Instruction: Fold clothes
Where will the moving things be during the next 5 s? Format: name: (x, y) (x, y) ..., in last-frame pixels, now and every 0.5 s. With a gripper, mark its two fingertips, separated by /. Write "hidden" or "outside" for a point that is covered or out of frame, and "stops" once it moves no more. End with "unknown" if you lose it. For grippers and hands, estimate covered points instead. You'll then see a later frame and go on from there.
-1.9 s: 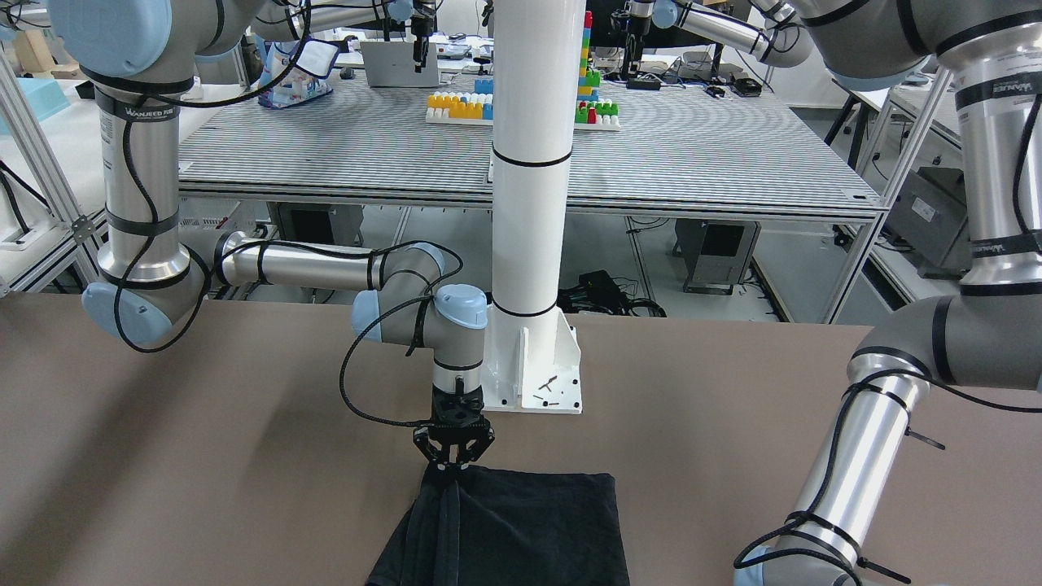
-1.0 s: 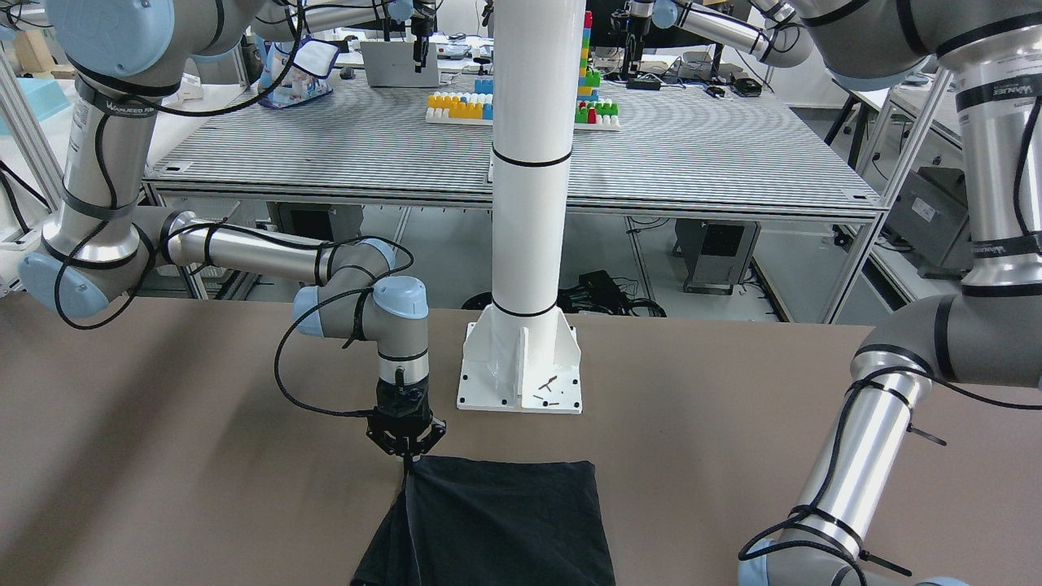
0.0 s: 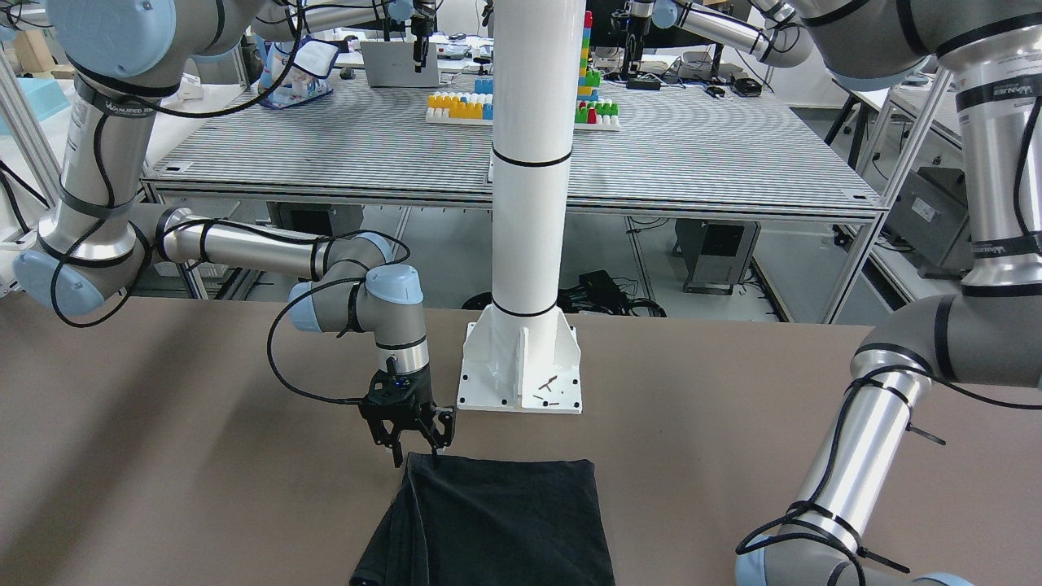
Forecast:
left gripper: (397, 466)/(436, 459) (393, 471)/(433, 470) (389, 477)/(430, 481) (385, 481)/(428, 489) (383, 483)/(427, 491) (379, 489)/(422, 497) (371, 499)/(413, 509) (376, 503)/(419, 514) (385, 506)/(429, 517) (394, 504)/(432, 515) (403, 501)/(432, 511)
right gripper: outside outside outside (581, 486)/(622, 491) (576, 477)/(605, 482) (575, 472)/(594, 476) stops

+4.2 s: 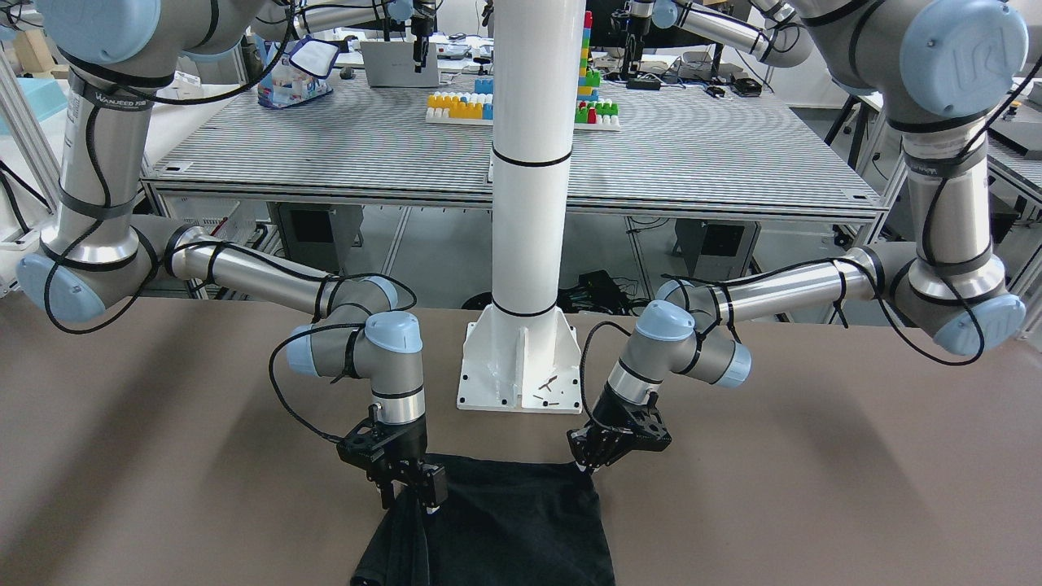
black garment: (492, 531) (492, 531) (493, 531) (493, 531) (494, 529) (494, 527) (495, 524) (496, 500) (477, 519) (454, 546) (432, 572)
left gripper: (388, 506)/(431, 518) (396, 503)/(432, 513) (405, 500)/(433, 509) (414, 497)/(433, 505) (418, 486)/(433, 493) (421, 475)/(432, 480) (424, 462)/(432, 465) (428, 425)/(436, 428) outside outside outside
right gripper: (583, 474)/(589, 475) (583, 474)/(590, 476) (584, 475)/(590, 476) (584, 475)/(591, 477) (582, 472)/(588, 473) (579, 468)/(586, 469) (576, 461)/(583, 463) (578, 420)/(584, 422) outside outside outside

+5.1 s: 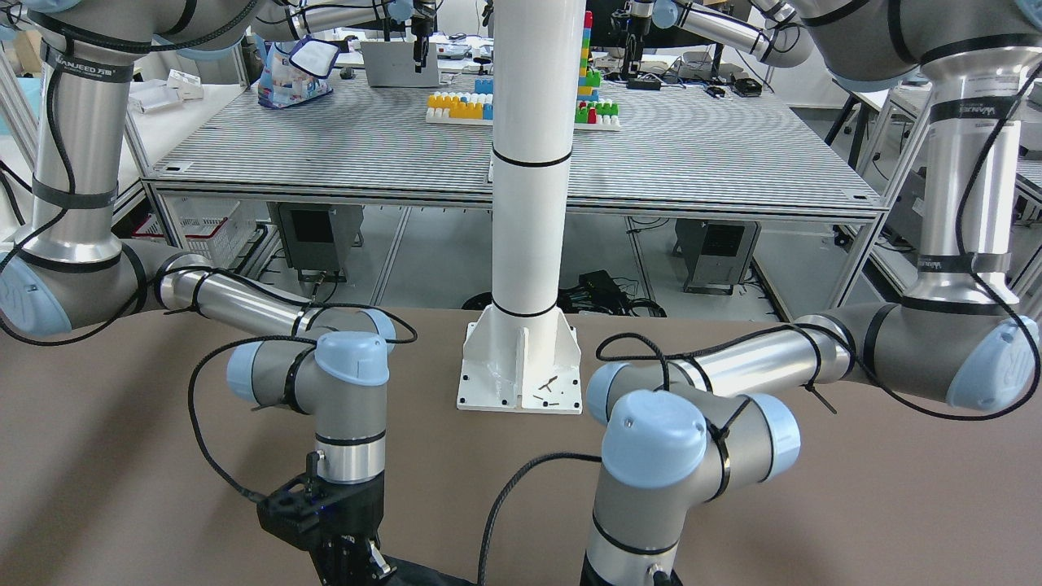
black garment: (427, 578) hidden hidden hidden hidden hidden hidden (374, 581) stops

